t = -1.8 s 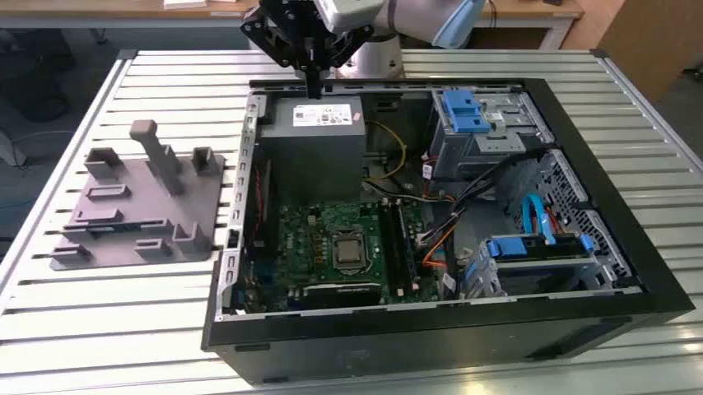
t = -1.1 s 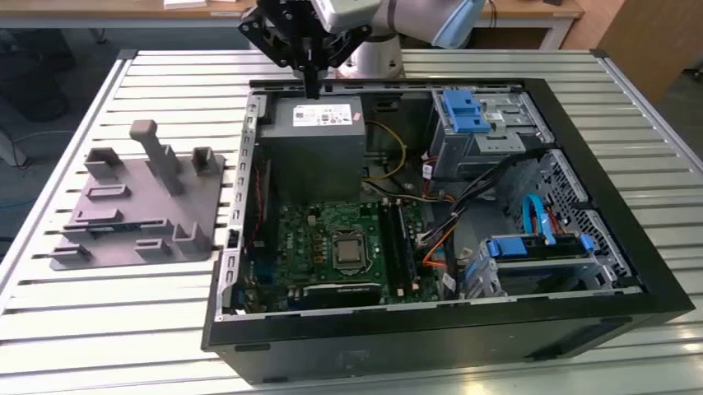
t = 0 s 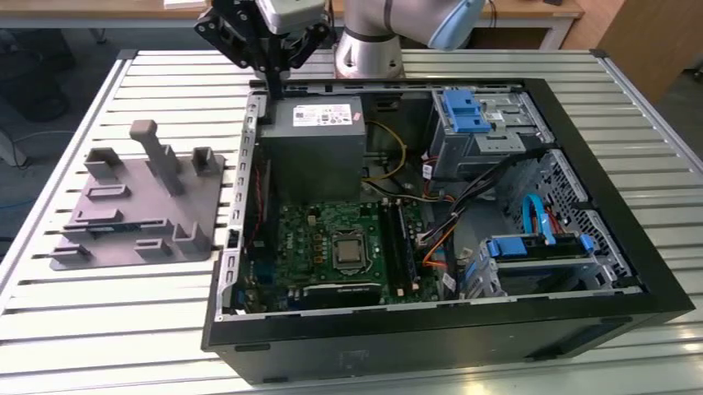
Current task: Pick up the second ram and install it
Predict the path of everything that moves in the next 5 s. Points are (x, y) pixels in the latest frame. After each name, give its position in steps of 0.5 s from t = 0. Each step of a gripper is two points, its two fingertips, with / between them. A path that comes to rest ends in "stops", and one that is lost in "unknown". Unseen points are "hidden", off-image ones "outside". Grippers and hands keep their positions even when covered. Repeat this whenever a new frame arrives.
gripper: (279, 98)/(279, 98) (272, 98)/(272, 98) (270, 98)/(270, 98) (267, 99)/(267, 99) (255, 99)/(255, 99) (249, 99)/(249, 99) (237, 99)/(237, 99) (228, 100)/(227, 100) (222, 100)/(222, 100) (216, 100)/(216, 100) (211, 100)/(210, 100)

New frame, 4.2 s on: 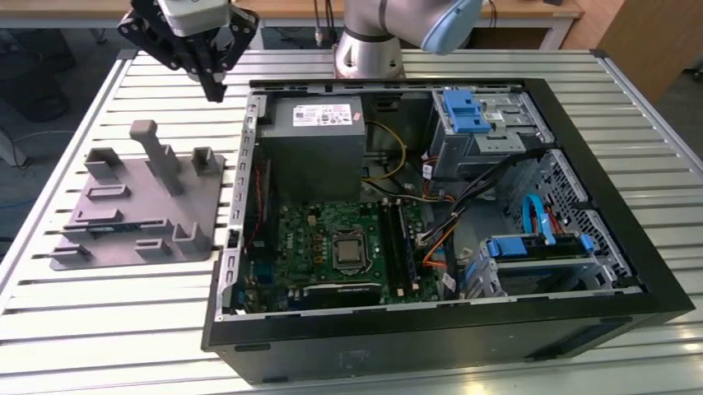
gripper: (220, 100)/(220, 100) (214, 100)/(214, 100) (208, 101)/(208, 101) (202, 101)/(202, 101) (196, 101)/(196, 101) (188, 101)/(188, 101) (180, 102)/(180, 102) (172, 102)/(172, 102) (163, 102)/(162, 102) (154, 104)/(153, 104) (150, 108)/(150, 108)

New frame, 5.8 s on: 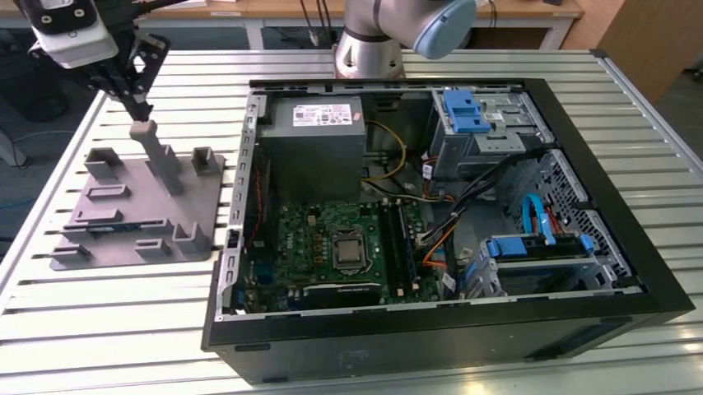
gripper: (147, 118)/(147, 118) (131, 126)/(131, 126) (121, 137)/(121, 137) (113, 149)/(113, 149) (109, 157)/(109, 157) (106, 161)/(105, 161) (103, 165)/(103, 165) (94, 170)/(94, 170) (91, 175)/(91, 175) (93, 180)/(93, 180) (97, 185)/(96, 185)

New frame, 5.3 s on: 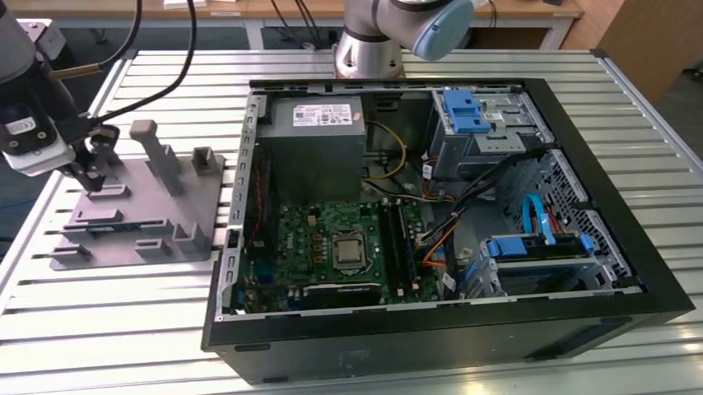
gripper: (99, 187)/(99, 187) (102, 192)/(102, 192) (106, 196)/(105, 196) (109, 201)/(108, 201) (110, 205)/(110, 205) stops

